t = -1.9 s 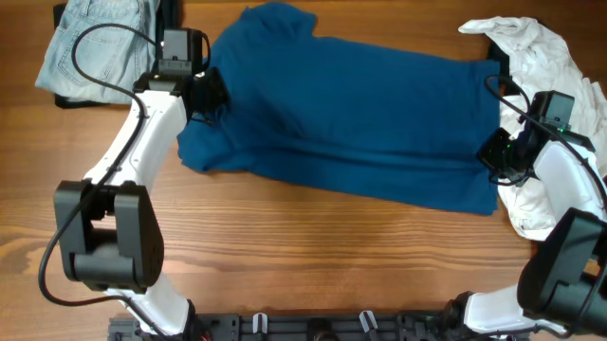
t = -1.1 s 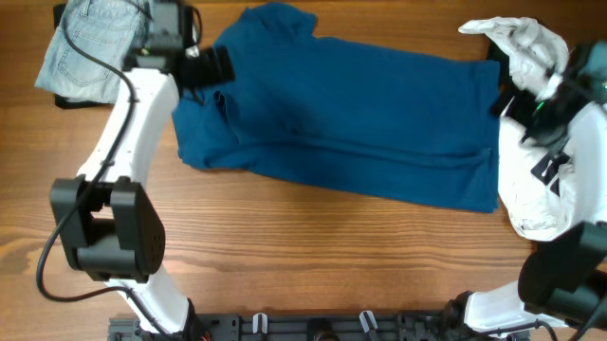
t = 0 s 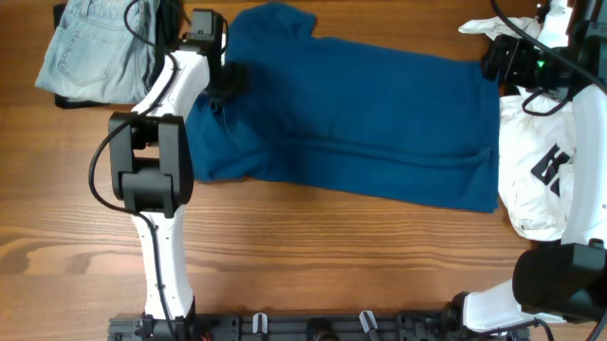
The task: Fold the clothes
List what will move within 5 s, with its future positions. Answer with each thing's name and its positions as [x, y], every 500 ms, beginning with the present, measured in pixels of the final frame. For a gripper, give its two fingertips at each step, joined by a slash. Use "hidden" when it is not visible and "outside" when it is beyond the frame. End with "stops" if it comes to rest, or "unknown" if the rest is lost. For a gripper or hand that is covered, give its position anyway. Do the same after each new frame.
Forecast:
blue shirt: [340, 117] [322, 124] [310, 121] [310, 121] [310, 121] [310, 121] [310, 121] [311, 121] [318, 134] [321, 139] [321, 139]
robot's left gripper: [203, 89]/[243, 88] [174, 120]/[213, 110] [178, 103]/[219, 101] outside [219, 24]/[257, 25] [226, 24]/[257, 25] [240, 28]/[240, 28] [221, 5]/[221, 5] [221, 114]/[222, 114] [207, 105]/[245, 105] [214, 116]/[244, 116]
robot's right gripper: [483, 62]/[532, 77] [483, 60]/[532, 75] [474, 61]/[521, 75] [450, 63]/[497, 73] [451, 71]/[498, 81] stops

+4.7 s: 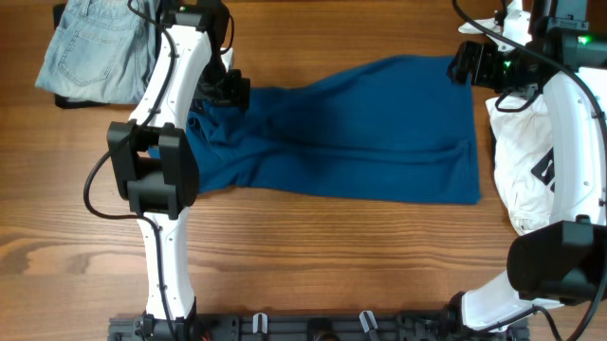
blue shirt: [321, 139] [321, 139] [312, 127] [306, 119] [306, 119] [306, 119] [307, 123] [309, 133] [309, 142] [309, 150] [307, 150]
robot's left gripper: [207, 111]/[244, 111] [226, 112]/[241, 112] [233, 54]/[233, 54] outside outside outside outside [186, 43]/[186, 43] [196, 96]/[196, 96] [168, 143]/[192, 138] [141, 142]/[186, 130]
robot's right gripper: [449, 71]/[496, 81] [449, 71]/[496, 81] [458, 48]/[496, 56] [435, 60]/[470, 68] [436, 60]/[466, 66] [442, 55]/[462, 59] [455, 56]/[456, 56] [478, 80]/[479, 80] [473, 112]/[474, 112] [470, 154]/[478, 159] [461, 144]/[479, 153]

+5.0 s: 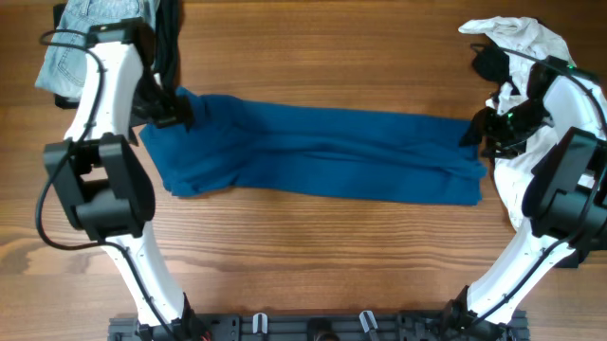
blue shirt: [307, 150] [307, 150] [307, 152] [307, 152] [313, 151] [337, 150] [339, 149] [313, 149] [305, 149] stops
robot's left gripper: [141, 142]/[186, 130] [136, 137]/[180, 122] [137, 138]/[181, 123] [137, 143]/[181, 128] [137, 142]/[181, 128] [137, 142]/[181, 127] [137, 134]/[181, 119] [137, 132]/[180, 117] [138, 132]/[181, 117] [153, 130]/[194, 114] [201, 154]/[233, 140]
robot's right gripper: [461, 144]/[479, 153] [455, 153]/[476, 162] [456, 155]/[479, 167] [458, 158]/[486, 172] [461, 168]/[476, 176] [498, 145]/[499, 145] [463, 121]/[465, 122] [388, 126]/[390, 127] [343, 122]/[354, 122] [345, 134]/[373, 133] [386, 119]/[421, 123]

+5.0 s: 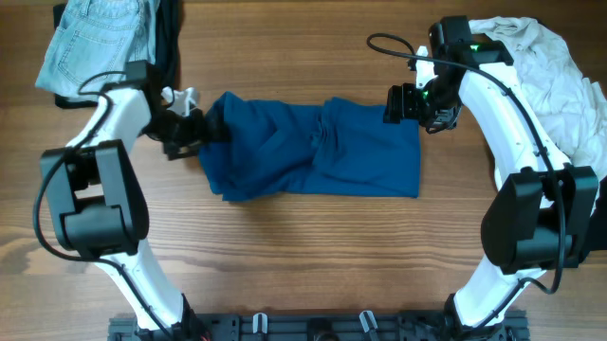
blue shirt: [307, 148] [303, 148] [277, 141] [289, 135] [318, 139] stops
robot's left gripper: [201, 154]/[233, 140] [263, 156]/[264, 155] [214, 150]/[216, 149] [262, 120]/[264, 120] [304, 123]/[344, 129] [286, 96]/[331, 104] [318, 116]/[337, 121] [353, 133]/[363, 137] [300, 114]/[330, 123] [313, 123]/[334, 128] [318, 132]/[327, 134]
robot's right gripper: [386, 119]/[421, 123] [387, 118]/[421, 123] [358, 137]/[358, 137] [344, 145]/[344, 145] [465, 28]/[472, 32] [476, 47]/[486, 53] [485, 55]/[499, 63] [516, 58]/[529, 68] [517, 58]/[531, 69] [516, 62]/[530, 72] [515, 64]/[530, 74]

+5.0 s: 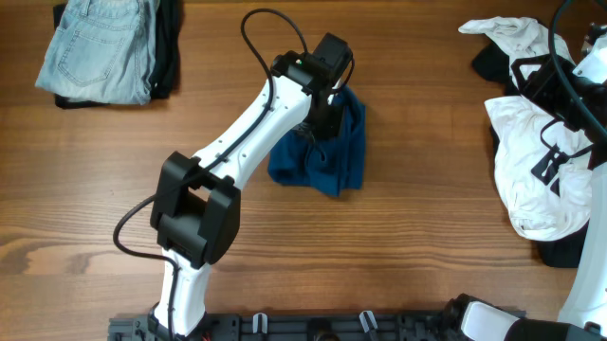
blue shirt: [318, 137] [318, 139] [319, 139] [322, 140] [324, 140] [321, 139] hidden [68, 4] [83, 19] [102, 38] [112, 41]
robot's left gripper: [318, 132]/[327, 134] [363, 132]/[363, 132] [383, 159]/[383, 159] [347, 144]/[386, 166] [339, 138]/[375, 160] [342, 145]/[344, 146] [249, 67]/[252, 68] outside [53, 5]/[57, 6] [119, 20]/[132, 23] outside
robot's right gripper: [515, 64]/[530, 74] [516, 64]/[531, 74] [516, 64]/[531, 74] [517, 64]/[531, 74] [517, 64]/[532, 74] [517, 64]/[532, 74] [518, 64]/[533, 75] [518, 65]/[533, 76] [506, 72]/[520, 83] [505, 73]/[519, 84] [491, 71]/[514, 85]

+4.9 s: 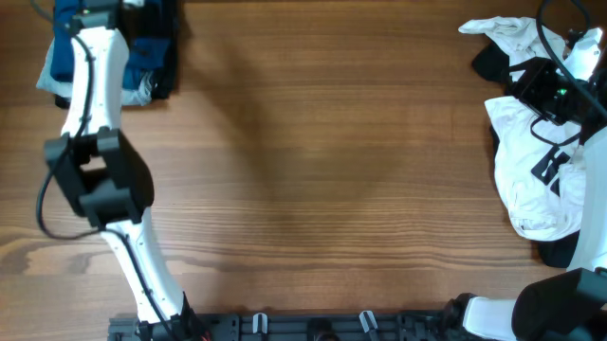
robot's left gripper: [125, 12]/[171, 14] outside outside outside outside outside outside [144, 145]/[201, 153] [160, 171]/[210, 177] [167, 179]/[214, 183] [167, 179]/[214, 183]
robot's right gripper: [503, 73]/[518, 84] [439, 70]/[482, 83] [453, 47]/[503, 63] [440, 163]/[488, 161] [437, 172]/[481, 174] stops

